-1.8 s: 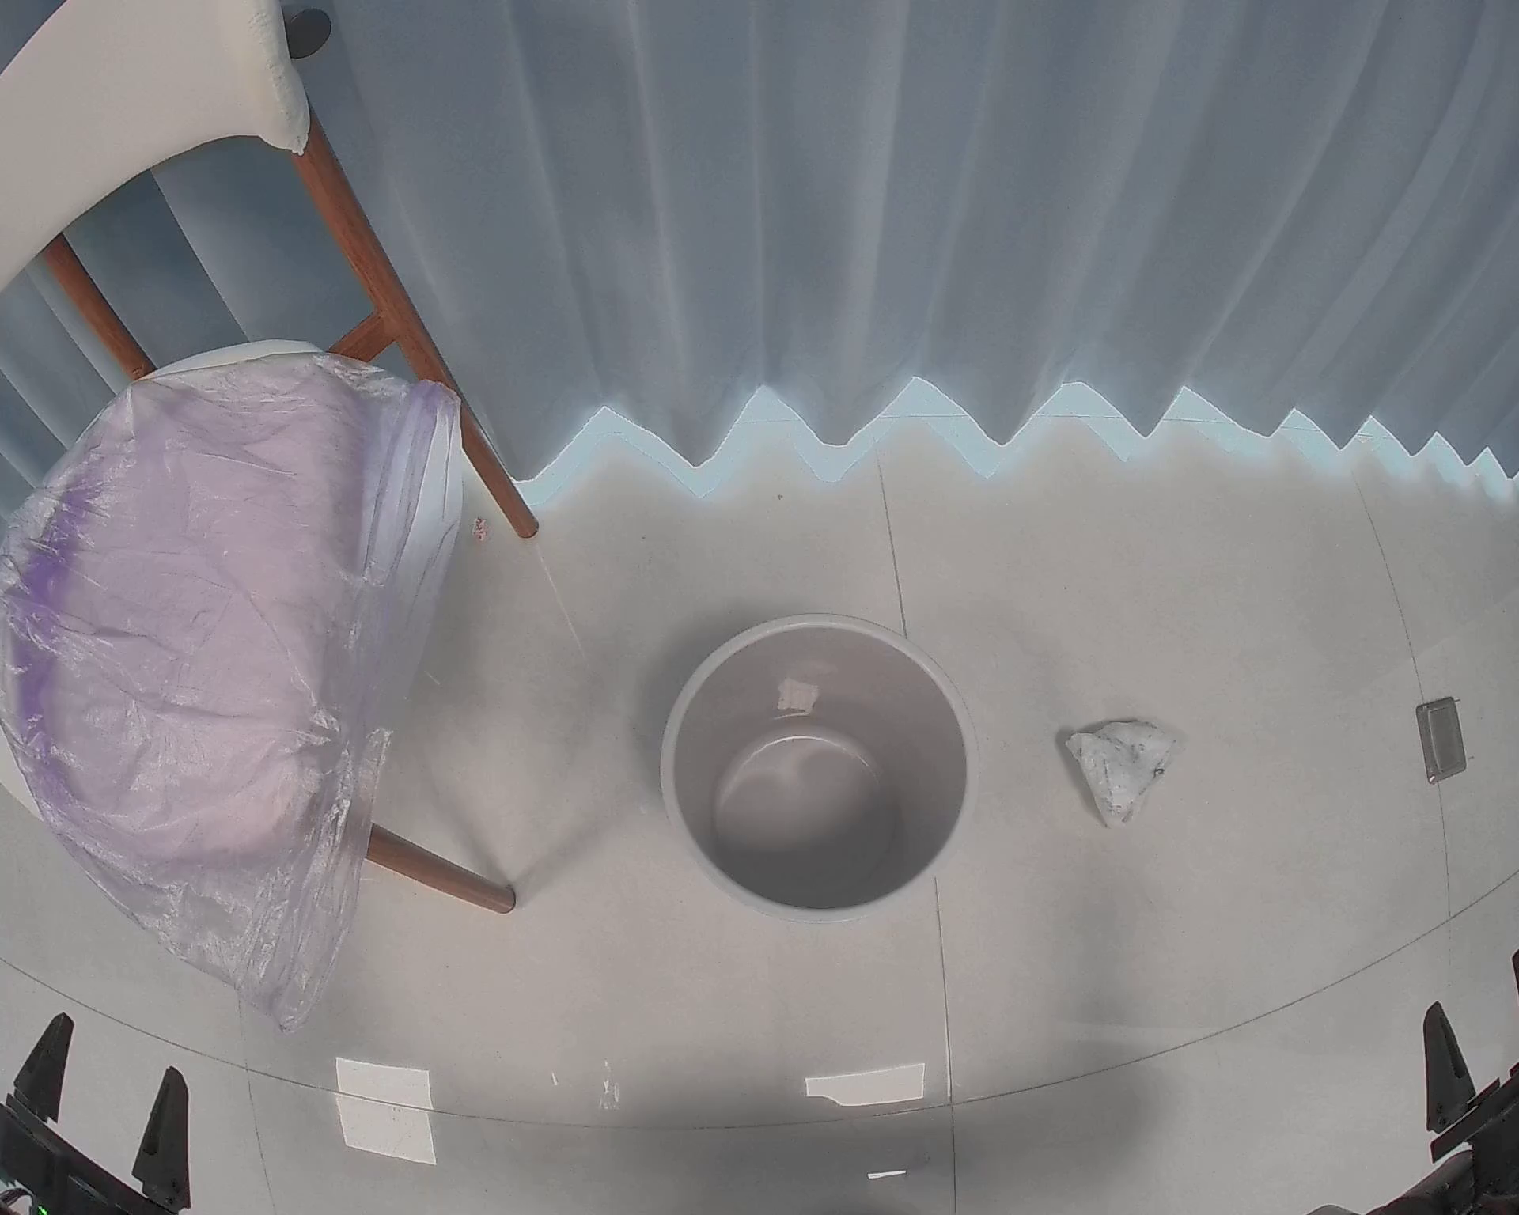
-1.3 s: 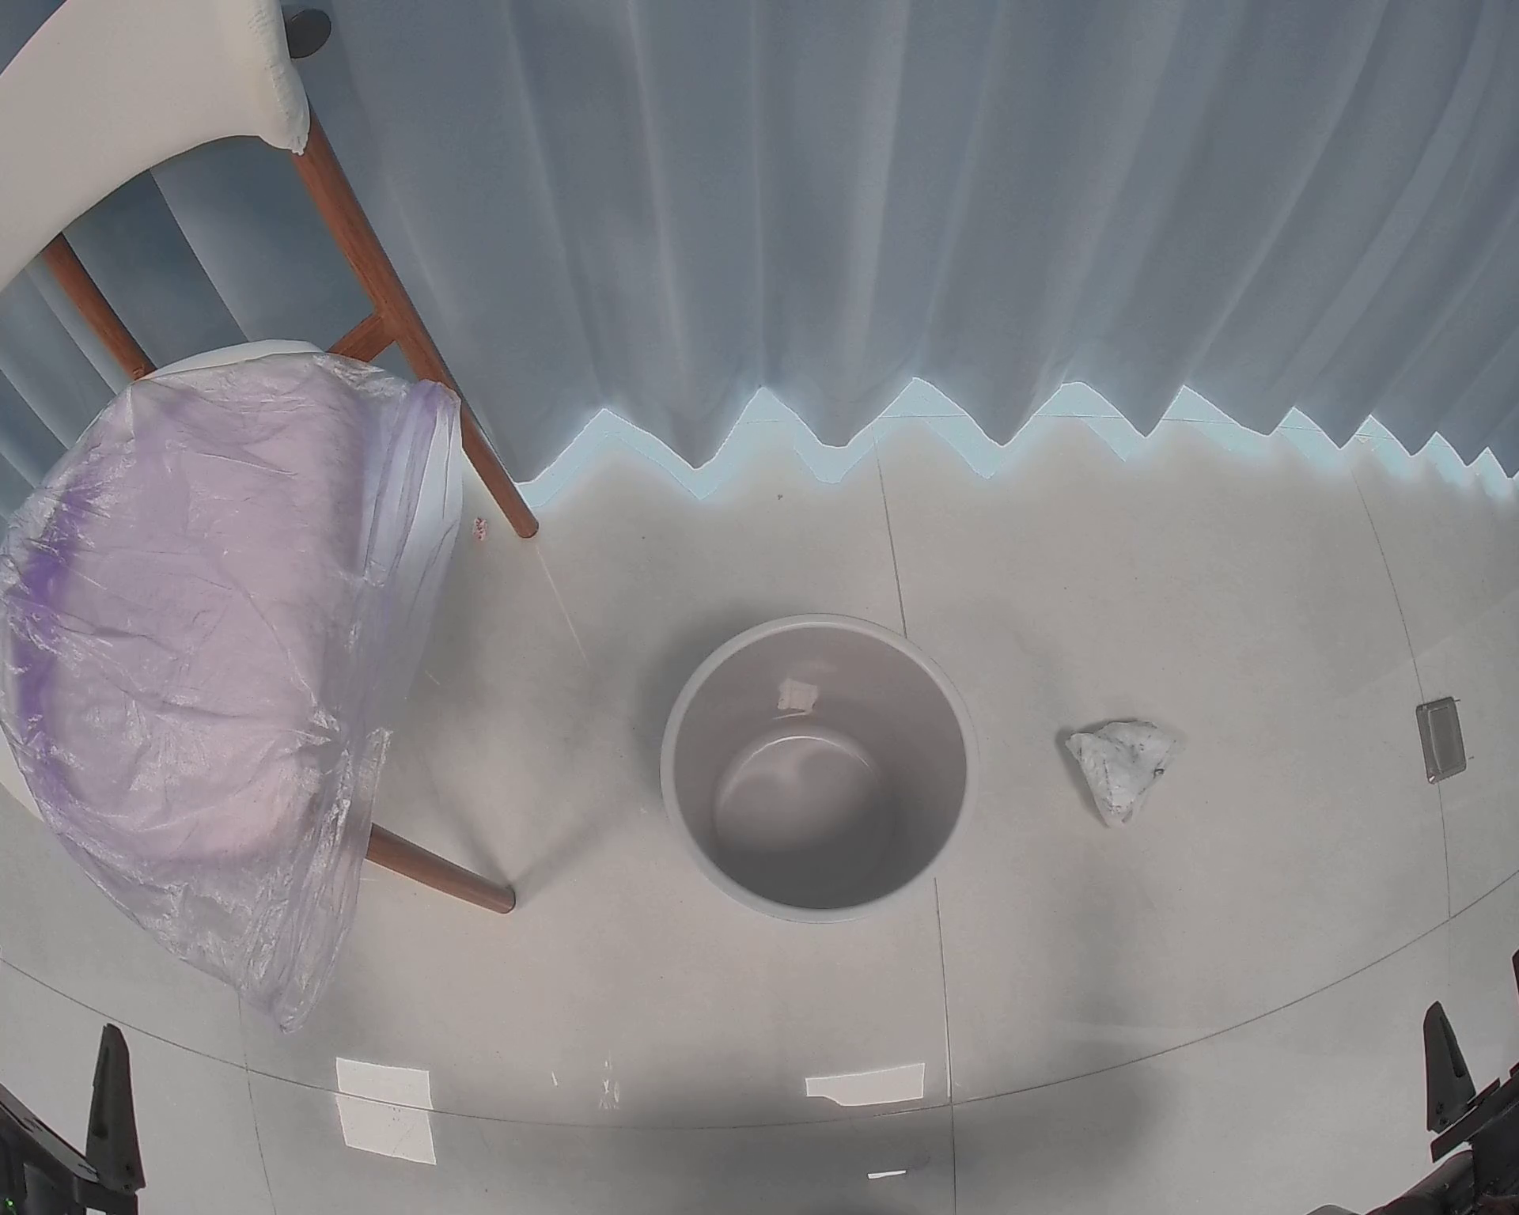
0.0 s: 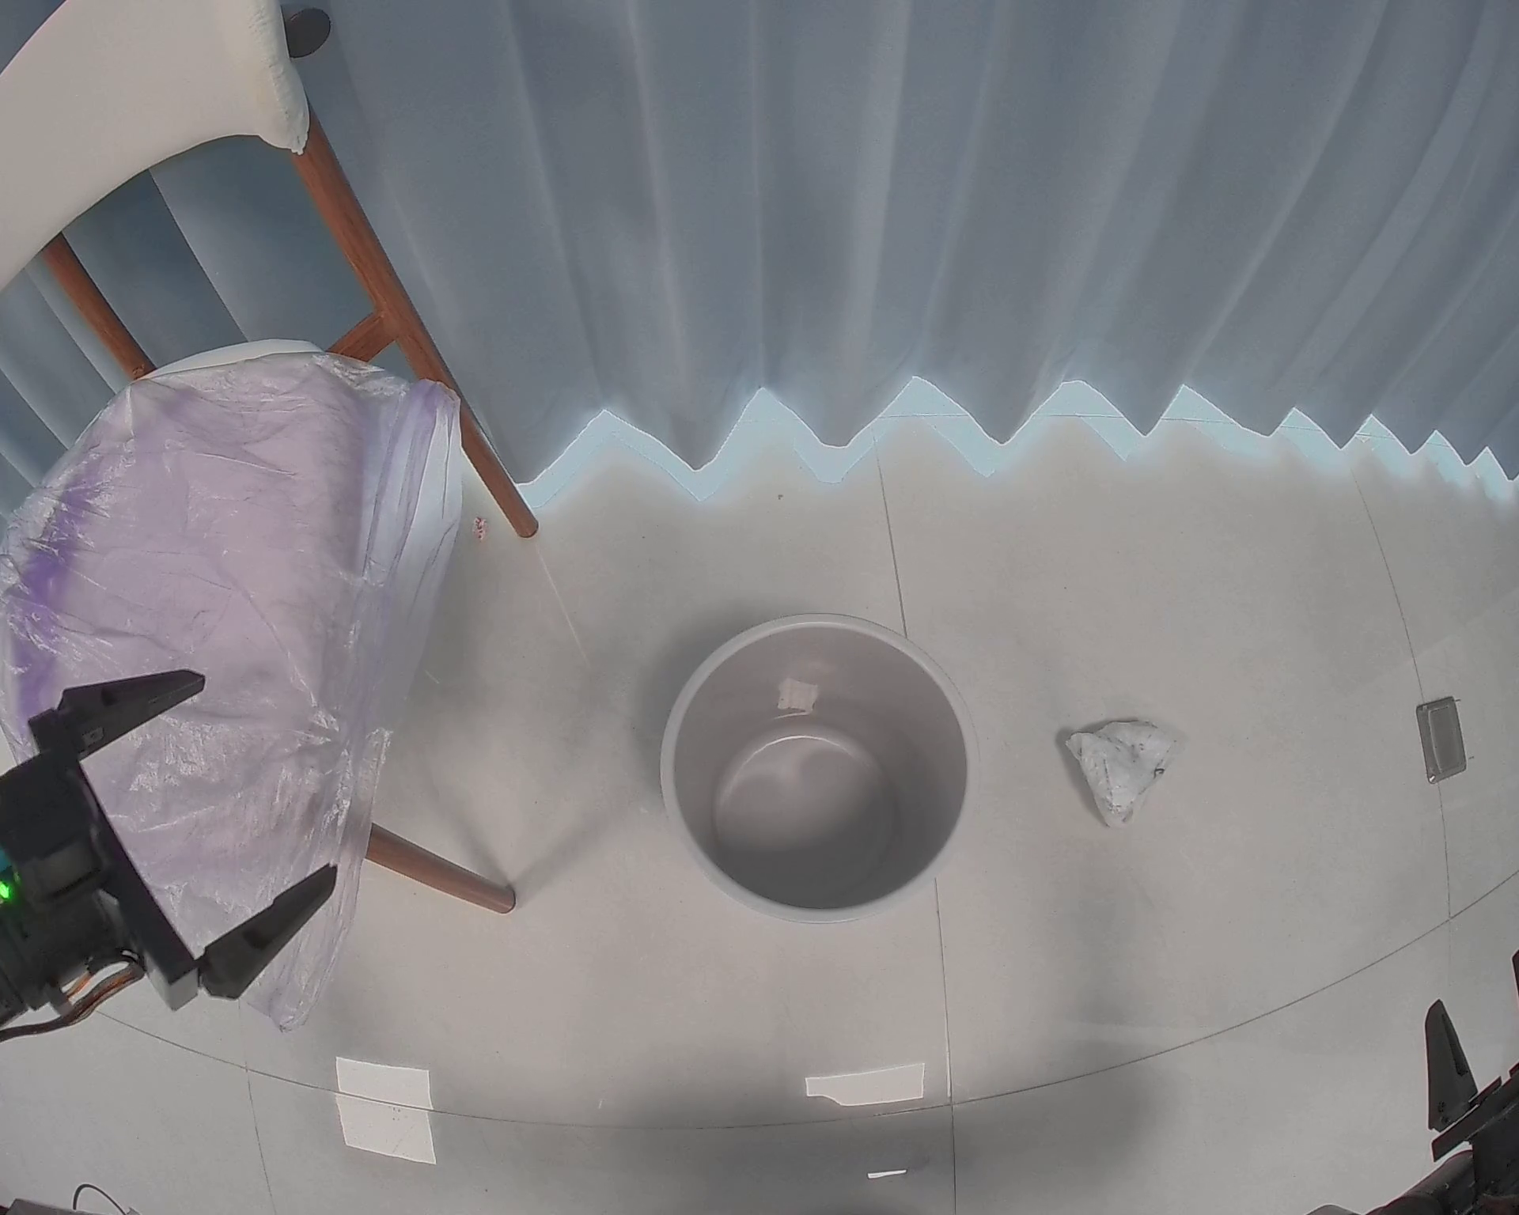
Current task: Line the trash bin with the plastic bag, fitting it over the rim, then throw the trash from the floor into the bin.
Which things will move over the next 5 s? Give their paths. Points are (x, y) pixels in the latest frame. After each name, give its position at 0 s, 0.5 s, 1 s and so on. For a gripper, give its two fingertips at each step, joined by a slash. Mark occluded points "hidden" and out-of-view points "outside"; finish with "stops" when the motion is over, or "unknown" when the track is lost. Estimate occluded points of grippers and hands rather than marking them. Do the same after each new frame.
purple plastic bag: (228, 645) (228, 645) (228, 645) (228, 645) (221, 638) (210, 637) (229, 636) (370, 637) (637, 686) (831, 758) (883, 759)
robot's left gripper: (205, 687)/(328, 874) (304, 630)/(446, 780) (327, 657)/(444, 797) (323, 636)/(432, 764) (359, 680)/(365, 685) (311, 673)/(319, 677) (251, 535)/(257, 534) (464, 515)/(469, 516) (958, 561)/(973, 566) (1034, 491)/(1046, 494) (834, 416)/(841, 418)

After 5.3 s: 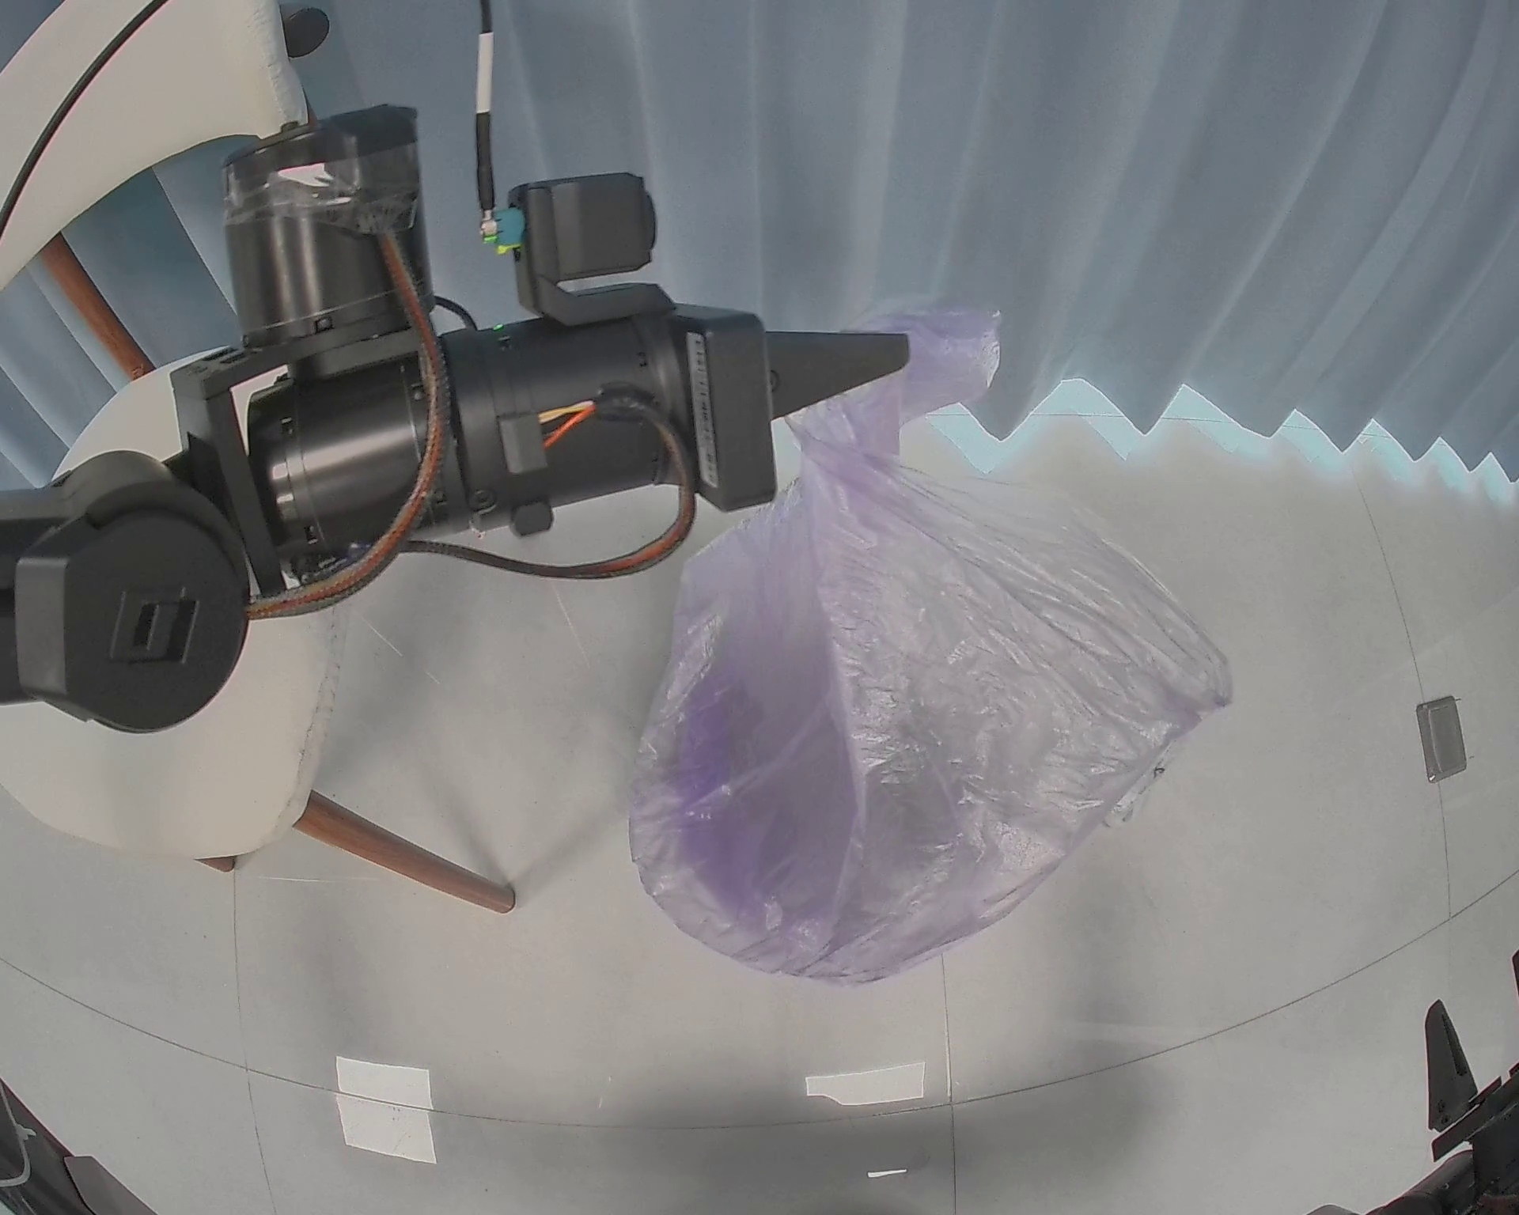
purple plastic bag: (897, 688) (938, 672) (1002, 688) (949, 721) (892, 756) (793, 782) (766, 752) (800, 692) (804, 759) (801, 800) (786, 829)
robot's left gripper: (896, 350)/(904, 352) (1025, 395)/(1033, 398) (1090, 424)/(1099, 428) (986, 580)/(994, 585) (821, 705)/(827, 712) (639, 812)/(644, 820) (716, 581)/(722, 584) (709, 527)/(715, 529) (753, 629)/(760, 632) (732, 599)/(739, 602) (714, 683)/(720, 689)
robot's right gripper: (1437, 1009)/(1516, 963) (1437, 1009)/(1516, 963) (1438, 1008)/(1516, 963) (1438, 1008)/(1516, 963) (1438, 1008)/(1516, 963) (1438, 1008)/(1516, 963) (1438, 1008)/(1516, 963) (1434, 1012)/(1514, 963) (1434, 1012)/(1513, 964) (1472, 896)/outside (1325, 718)/(1389, 730)

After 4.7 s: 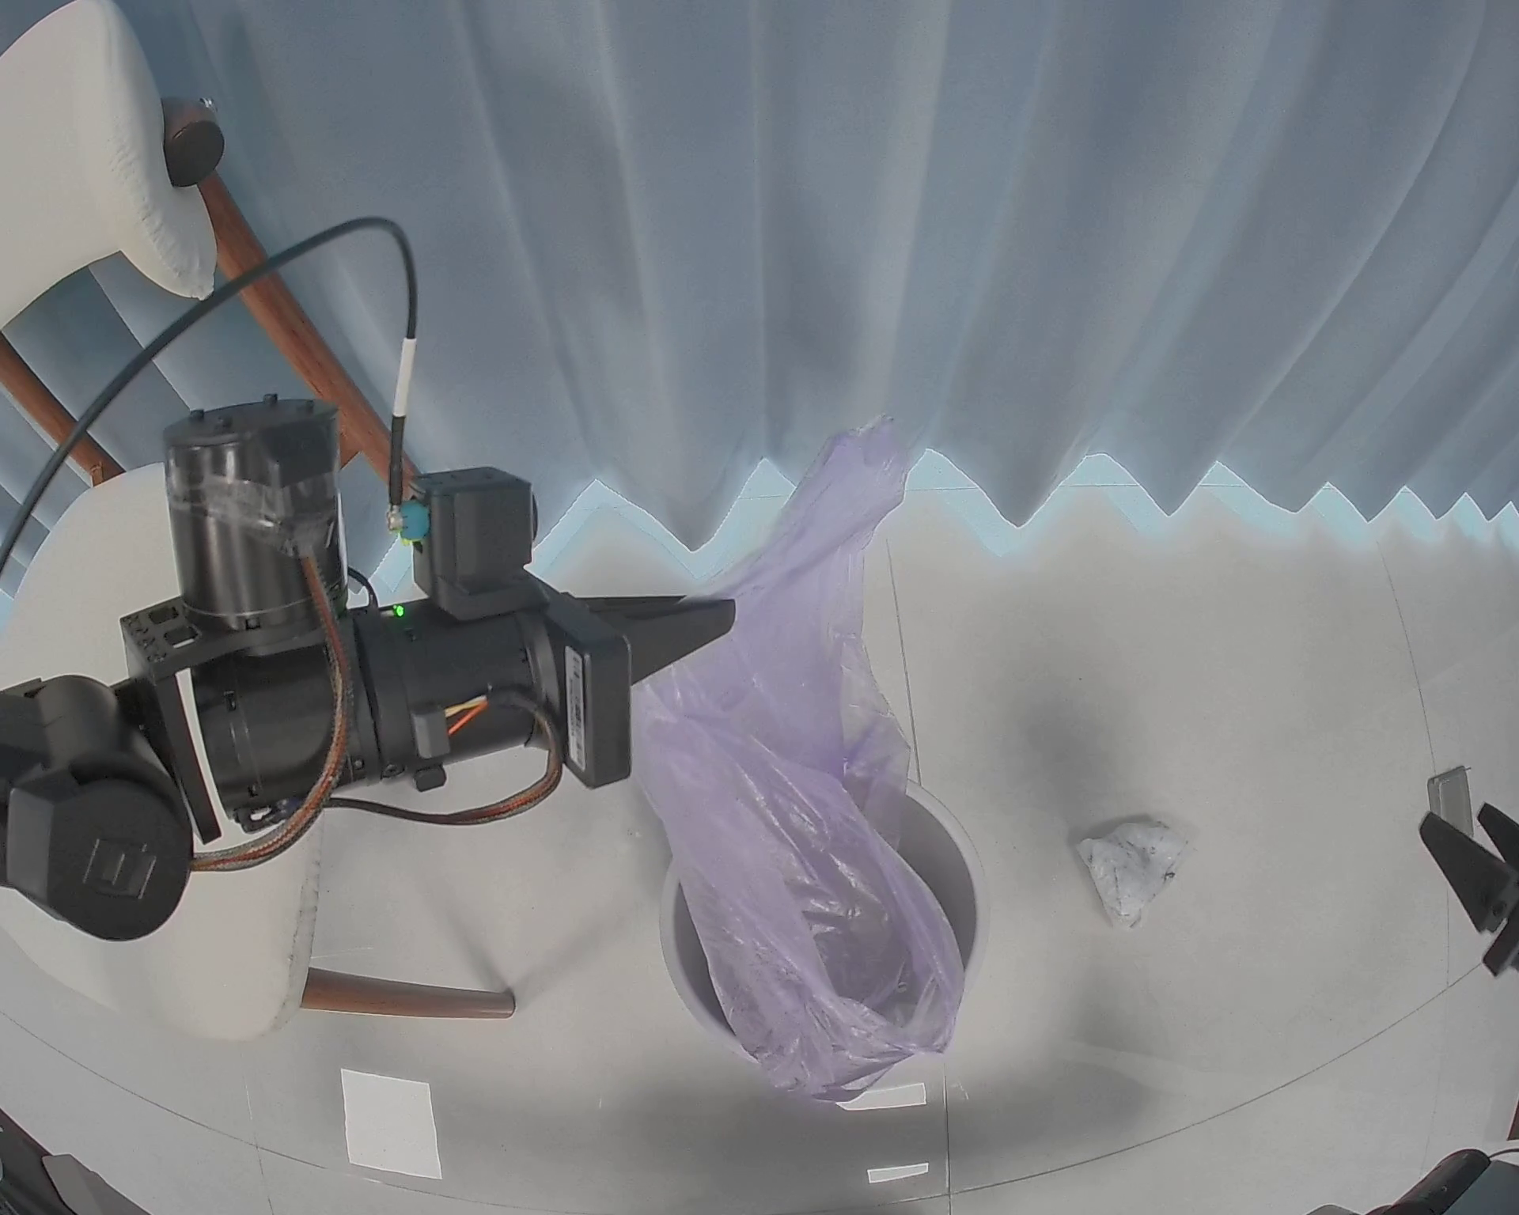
purple plastic bag: (797, 802) (779, 847) (759, 902) (736, 902) (726, 925) (712, 897) (722, 888) (755, 878) (752, 920) (755, 941) (775, 882)
robot's left gripper: (723, 613)/(730, 617) (701, 736)/(707, 743) (647, 920)/(651, 930) (616, 939)/(621, 949) (603, 915)/(607, 925) (624, 827)/(628, 835) (636, 817)/(640, 826) (678, 853)/(682, 863) (712, 887)/(717, 898) (727, 868)/(731, 879) (813, 710)/(820, 718)
robot's right gripper: (1433, 826)/(1485, 821) (1242, 663)/(1314, 679) (1054, 599)/(1093, 605) (903, 592)/(907, 592) (838, 739)/(841, 736) (828, 922)/(831, 918) (1012, 764)/(1015, 761) (906, 651)/(910, 647) (794, 691)/(798, 687) (793, 908)/(796, 902) (903, 784)/(907, 781)

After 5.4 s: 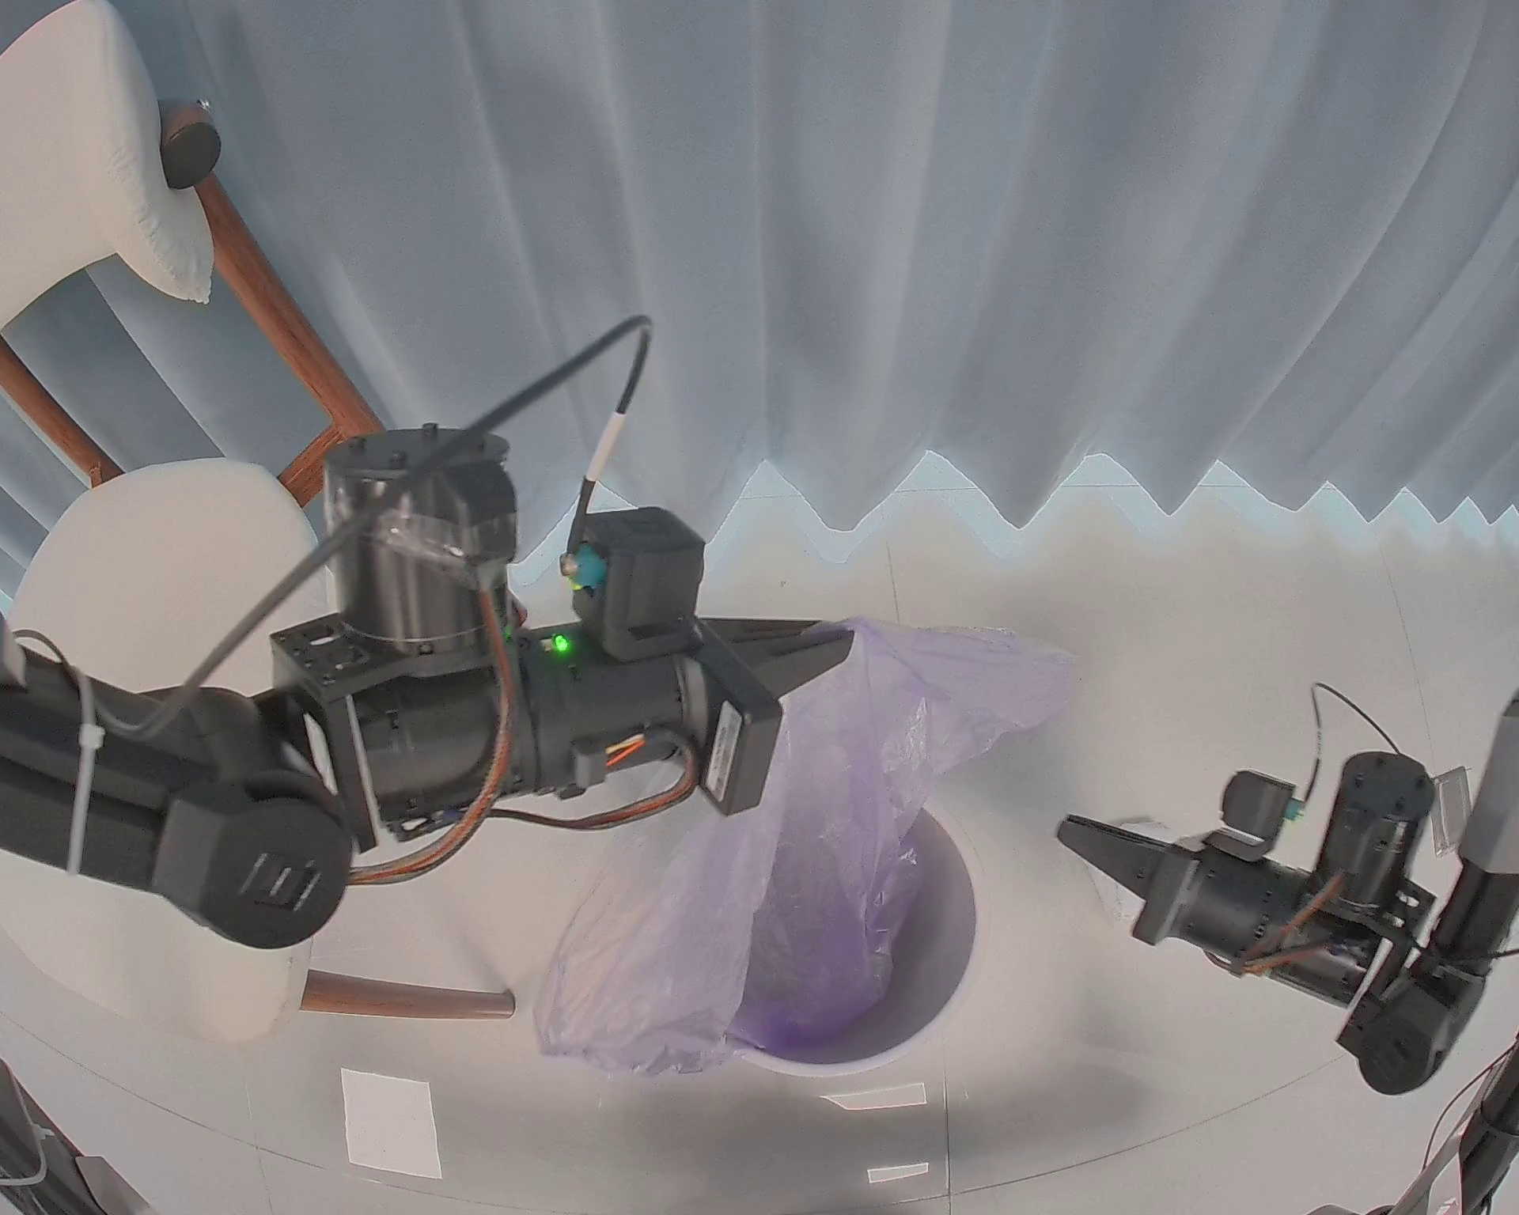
purple plastic bag: (778, 859) (771, 925) (770, 889) (769, 852) (782, 836) (788, 835) (789, 838) stops
robot's left gripper: (839, 640)/(846, 646) (813, 800)/(818, 806) (773, 768)/(780, 773) (767, 756)/(774, 760) (754, 797)/(760, 803) (769, 807)/(775, 813) (764, 811)/(771, 817) (712, 744)/(856, 822) (570, 760)/(704, 812) (543, 824)/(655, 919) (582, 782)/(678, 861)
robot's right gripper: (1064, 832)/(1068, 831) (1183, 818)/(1185, 820) (1137, 753)/(1140, 758) (1108, 705)/(1110, 711) (1066, 741)/(1095, 798) (978, 736)/(1050, 834) (948, 788)/(956, 796) (961, 752)/(965, 755) (987, 819)/(992, 818) stops

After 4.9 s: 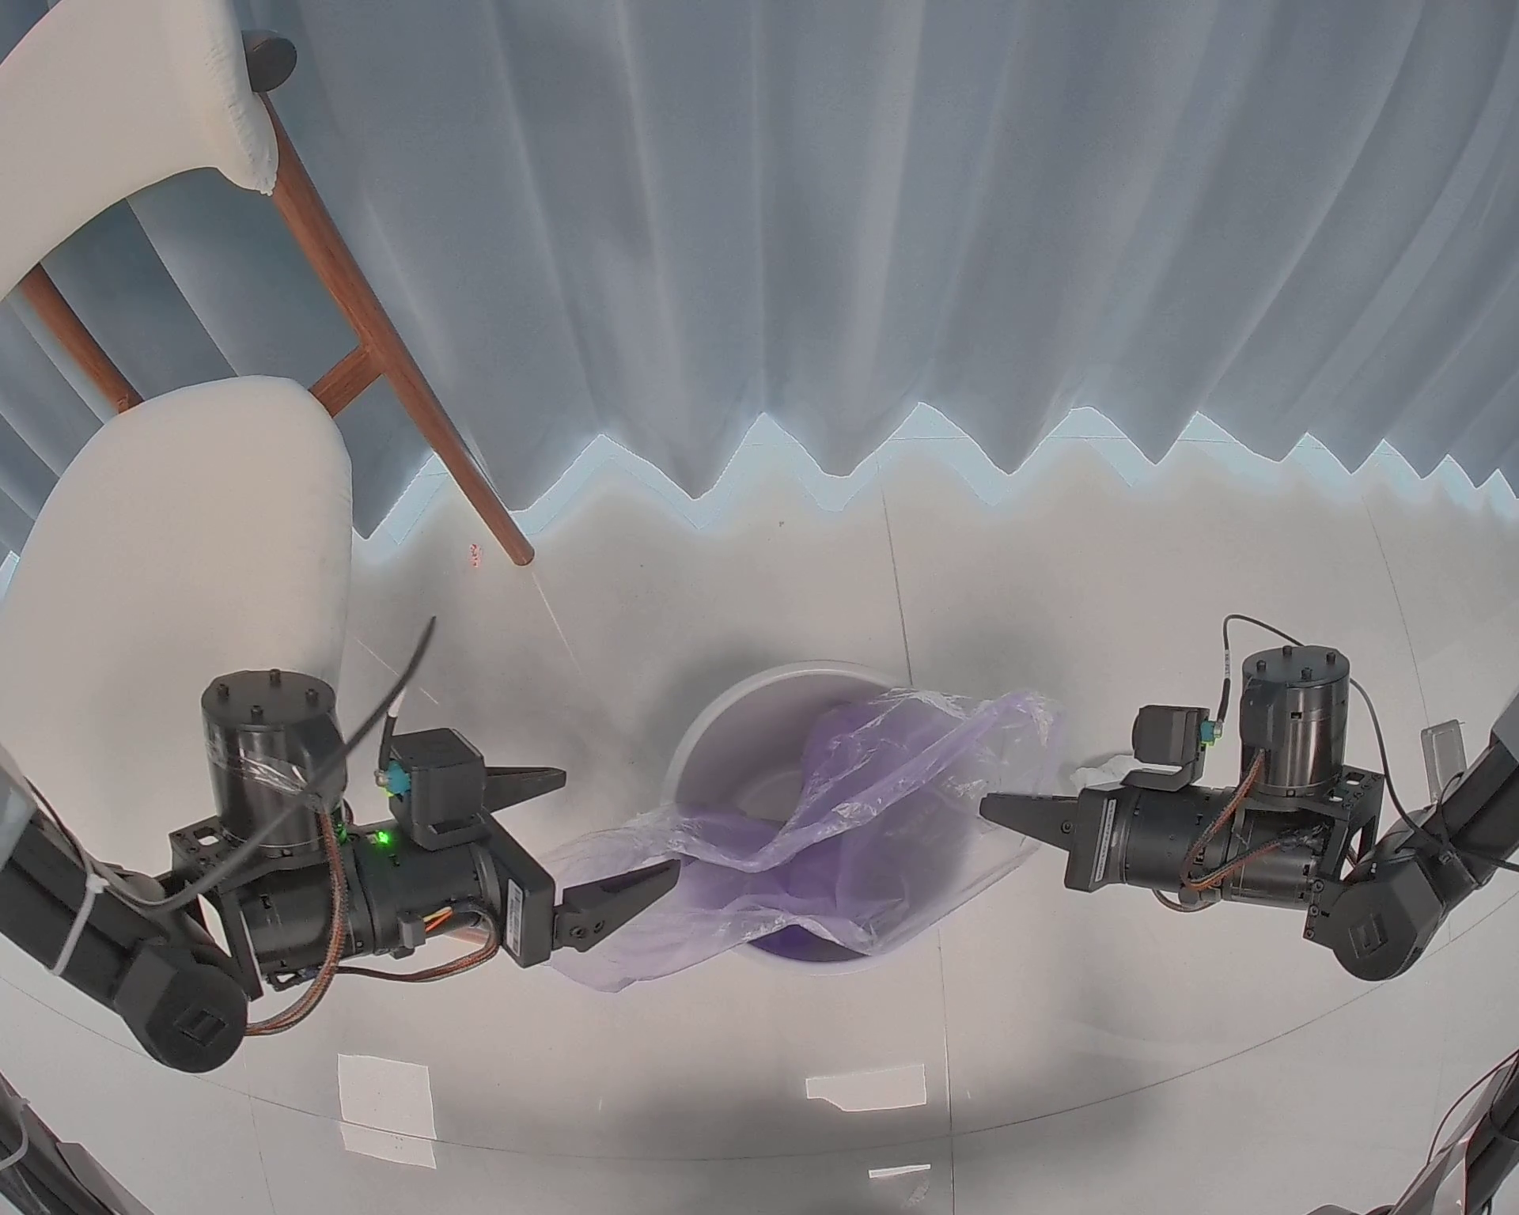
purple plastic bag: (800, 842) (798, 829) (805, 801) (842, 796) (855, 808) (859, 812) (859, 811) (859, 804) (862, 781) (858, 776) (853, 791)
robot's left gripper: (566, 780)/(673, 870) (626, 839)/(632, 841) (657, 901)/(663, 900) (711, 894)/(717, 891) (737, 879)/(743, 875) (750, 883)/(756, 880) (760, 886)/(767, 882) (745, 876)/(751, 873) (611, 822)/(616, 818) (595, 826)/(600, 823) (592, 863)/(597, 860)
robot's right gripper: (990, 813)/(994, 812) (992, 802)/(997, 801) (996, 656)/(1000, 656) (975, 519)/(980, 520) (954, 597)/(1022, 624) (993, 658)/(1067, 692) (937, 729)/(1017, 747) (930, 697)/(963, 708) (1067, 774)/(1071, 776) (1074, 754)/(1078, 757) (1051, 776)/(1055, 778)

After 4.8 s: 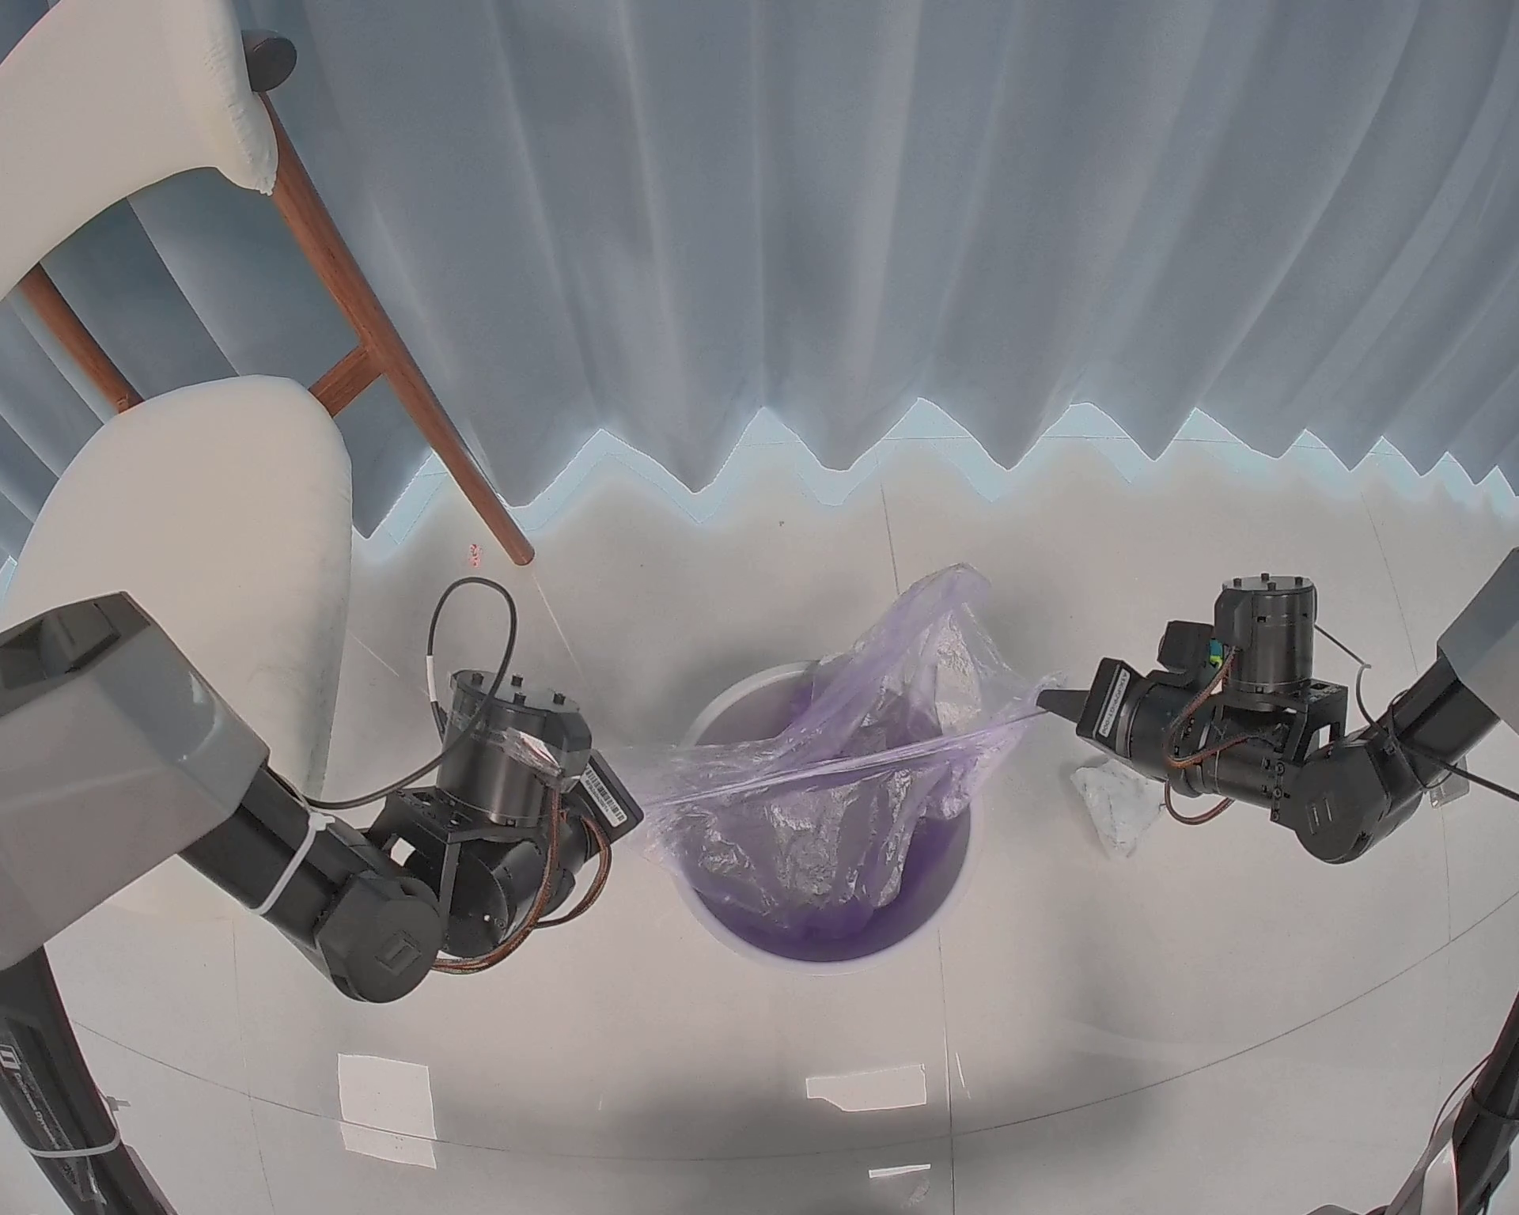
purple plastic bag: (850, 774) (859, 816) (840, 883) (833, 875) (846, 863) (858, 850) (863, 852) (868, 854) (857, 842) stops
robot's left gripper: (589, 804)/(594, 800) (594, 961)/(600, 960) (587, 989)/(593, 989) (555, 961)/(646, 959) (567, 970)/(690, 1017) (673, 875)/(797, 939) (706, 874)/(825, 956) (747, 884)/(774, 901) (723, 829)/(729, 831) (713, 771)/(719, 773) (692, 746)/(698, 748)
robot's right gripper: (1052, 702)/(1057, 705) (1047, 898)/(1051, 899) (1028, 936)/(1033, 937) (1030, 907)/(1035, 908) (1070, 923)/(1075, 924) (1044, 907)/(1049, 909) (1063, 922)/(1067, 923) (1062, 911)/(1066, 912) (1024, 894)/(1108, 921) (1051, 783)/(1132, 780) (1003, 740)/(1066, 722)

